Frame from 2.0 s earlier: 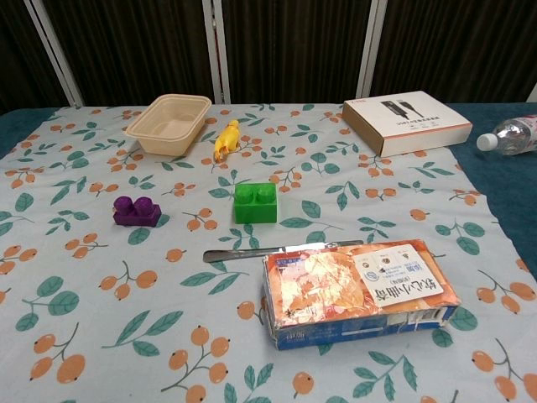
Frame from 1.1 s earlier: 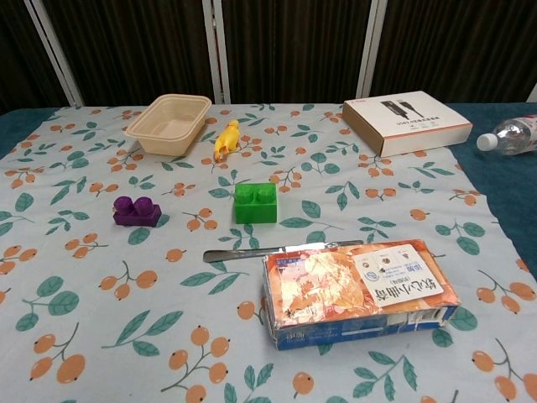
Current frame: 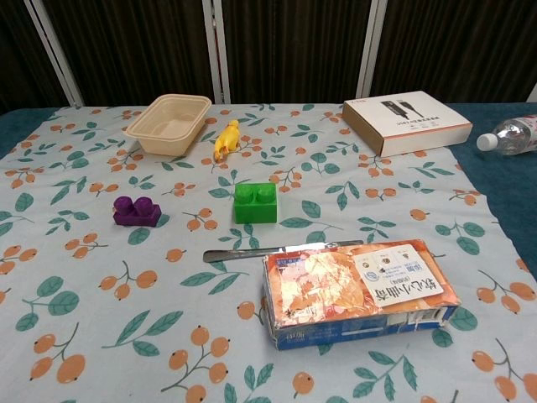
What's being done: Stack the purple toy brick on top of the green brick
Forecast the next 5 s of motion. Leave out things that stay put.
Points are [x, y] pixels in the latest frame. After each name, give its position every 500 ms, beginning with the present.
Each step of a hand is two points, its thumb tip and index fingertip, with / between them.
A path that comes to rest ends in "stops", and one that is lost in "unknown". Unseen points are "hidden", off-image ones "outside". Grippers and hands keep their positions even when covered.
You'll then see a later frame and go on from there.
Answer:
purple toy brick: [137, 212] [137, 212] [137, 212] [137, 212] [137, 212] [137, 212] [137, 212] [137, 212] [137, 212] [135, 209] [150, 191]
five-fingered robot hand: outside [38, 180]/[55, 138] [87, 202]/[103, 163] [115, 220]/[130, 183] [128, 231]/[142, 195] [132, 234]/[146, 198] [135, 234]/[147, 199] [134, 232]/[148, 201] [133, 232]/[148, 202] [130, 229]/[144, 199] [147, 211]/[159, 180]

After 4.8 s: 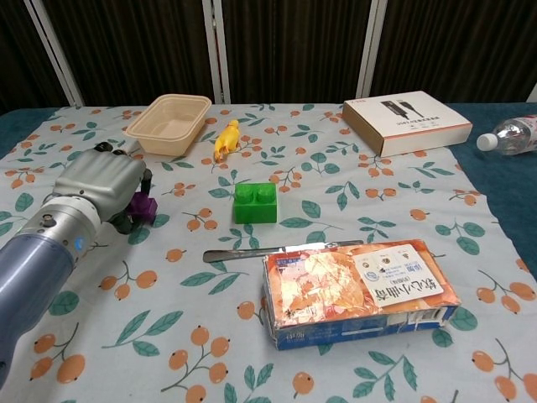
purple toy brick: [135, 206] [172, 168] [198, 134] [206, 139] [235, 158] [264, 173] [262, 178] [254, 179] [252, 184] [252, 189] [253, 191]
five-fingered robot hand: [131, 227]/[143, 196] [172, 187]/[181, 156] [202, 151]/[210, 119] [210, 155]/[219, 123] [239, 175]/[247, 146] [265, 190]/[277, 163] [261, 194]/[274, 168] [253, 196]/[265, 169] [250, 200]/[263, 174] [251, 206]/[264, 179] [250, 208]/[263, 181]

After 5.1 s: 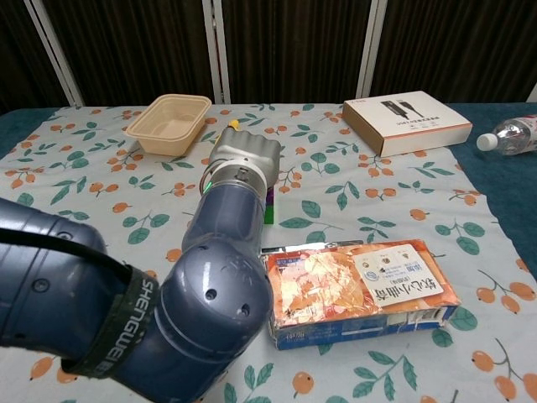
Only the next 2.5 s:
five-fingered robot hand: [249, 208]/[263, 181] [250, 207]/[268, 174] [250, 198]/[273, 152] [210, 170]/[239, 97] outside outside

